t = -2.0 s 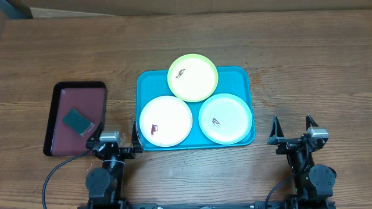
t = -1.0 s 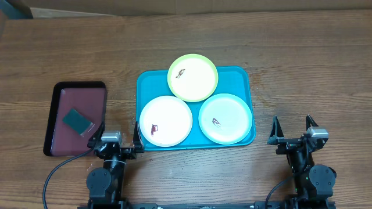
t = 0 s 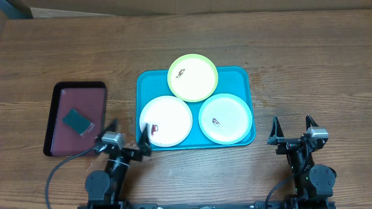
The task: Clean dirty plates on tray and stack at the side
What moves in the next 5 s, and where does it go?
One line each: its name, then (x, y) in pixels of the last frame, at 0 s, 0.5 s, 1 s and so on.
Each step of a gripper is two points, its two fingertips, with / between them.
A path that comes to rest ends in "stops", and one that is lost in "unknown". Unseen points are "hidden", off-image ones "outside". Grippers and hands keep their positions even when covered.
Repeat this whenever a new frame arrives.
robot's left gripper: (120, 119)/(148, 125) (130, 115)/(155, 134) (88, 92)/(126, 93) (74, 89)/(105, 79) (57, 117)/(77, 93) (64, 127)/(81, 106) (64, 130)/(82, 110) (76, 121)/(77, 120) (74, 140)/(92, 119) (81, 135)/(89, 124) (79, 125)/(80, 123)

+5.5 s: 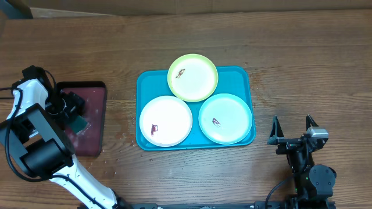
robot's left gripper: (64, 129)/(82, 109) (66, 127)/(78, 113) (78, 129)/(79, 128) (73, 140)/(90, 122) (80, 134)/(86, 127) (77, 123)/(79, 120) (63, 128)/(81, 108) (67, 121)/(73, 114) (78, 130)/(84, 124) (72, 135)/(90, 114) (76, 124)/(80, 119)

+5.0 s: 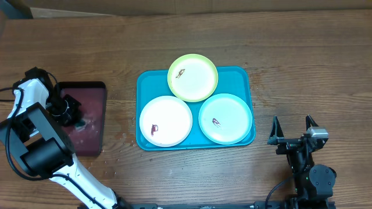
green sponge: (78, 122) (76, 121) (74, 119) (65, 107) (76, 108) (69, 99) (53, 89) (53, 88) hidden (36, 91) (37, 88)
robot's left gripper: (75, 125)/(81, 118) (69, 128)/(83, 112) (74, 124)/(75, 123) (59, 95)/(60, 95) (76, 101)/(76, 101) (68, 94)/(68, 94) (42, 83)/(42, 83) (44, 97)/(44, 96) (46, 109)/(46, 109) (41, 102)/(42, 102) (44, 97)/(44, 97)

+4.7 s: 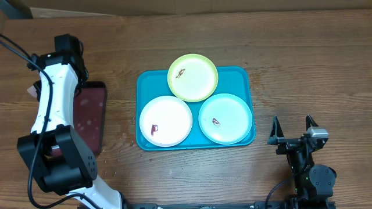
robot's left gripper: (41, 100)/(41, 100) (43, 97)/(43, 97) (64, 96)/(64, 96) (46, 71)/(46, 71) (64, 95)/(64, 95) (60, 91)/(60, 91) (37, 72)/(37, 72) (63, 106)/(63, 106) (53, 89)/(53, 89) (39, 71)/(39, 71) (59, 108)/(59, 108)

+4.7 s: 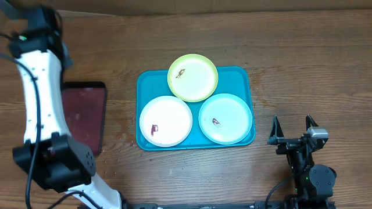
green sponge: hidden hidden hidden (149, 81) (166, 105) (170, 118) stops
robot's left gripper: (48, 79)/(49, 79) (47, 88)/(47, 88) (56, 95)/(57, 95) (111, 50)/(112, 50) (170, 99)/(170, 99) (163, 115)/(180, 112) (146, 82)/(166, 75) (101, 89)/(132, 76) (99, 90)/(131, 77) (104, 89)/(135, 75) (109, 87)/(140, 75)
robot's right gripper: (275, 117)/(306, 116) (275, 117)/(306, 116) (275, 117)/(306, 116) (275, 117)/(306, 116) (275, 117)/(306, 116) (275, 117)/(306, 116) (273, 117)/(304, 115) (265, 150)/(291, 119) (273, 111)/(305, 84) (232, 76)/(256, 71) (194, 92)/(208, 90)

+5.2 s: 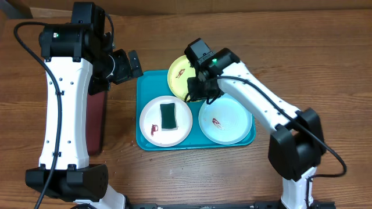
robot's left gripper: (109, 87)/(140, 74) (109, 87)/(140, 74) (112, 88)/(142, 76) (116, 88)/(140, 78) (119, 88)/(137, 82) (131, 102)/(158, 95) (146, 113)/(168, 107) (157, 115)/(177, 112) (154, 114)/(173, 110) (157, 116)/(175, 112) (164, 118)/(174, 116)
robot's right gripper: (193, 97)/(205, 95) (187, 107)/(197, 105) (188, 114)/(196, 112) (187, 112)/(194, 111) (189, 112)/(191, 112) stops

